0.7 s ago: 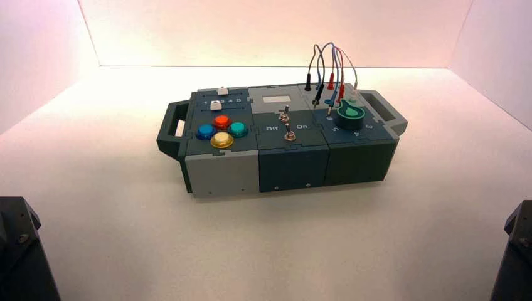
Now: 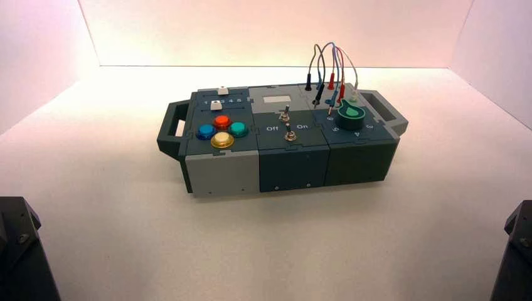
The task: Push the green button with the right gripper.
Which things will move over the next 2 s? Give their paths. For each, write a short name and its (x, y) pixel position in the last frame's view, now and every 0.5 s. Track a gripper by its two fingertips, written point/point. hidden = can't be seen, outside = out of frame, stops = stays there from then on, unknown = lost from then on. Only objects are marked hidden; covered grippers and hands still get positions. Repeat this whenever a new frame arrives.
right gripper: outside outside (245, 124)/(248, 124) (240, 124)/(243, 124) (234, 125)/(237, 125)

